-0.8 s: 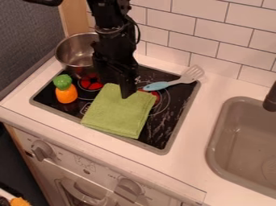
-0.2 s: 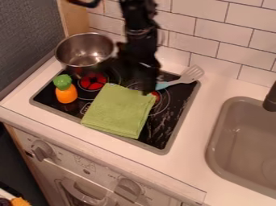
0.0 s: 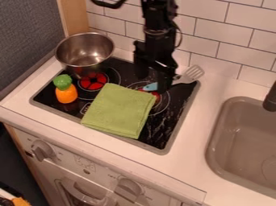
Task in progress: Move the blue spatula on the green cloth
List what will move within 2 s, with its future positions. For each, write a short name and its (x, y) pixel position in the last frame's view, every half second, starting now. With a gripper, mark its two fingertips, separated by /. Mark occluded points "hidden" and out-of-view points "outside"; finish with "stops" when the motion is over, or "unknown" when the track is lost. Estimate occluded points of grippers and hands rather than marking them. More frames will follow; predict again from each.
blue-handled spatula: (176, 80) (173, 77) (173, 79) (150, 90) (128, 101)
black robot gripper: (162, 92)/(141, 78) (163, 94)/(150, 84) (160, 95)/(152, 87) (137, 106)/(128, 99) (114, 118)/(103, 110)

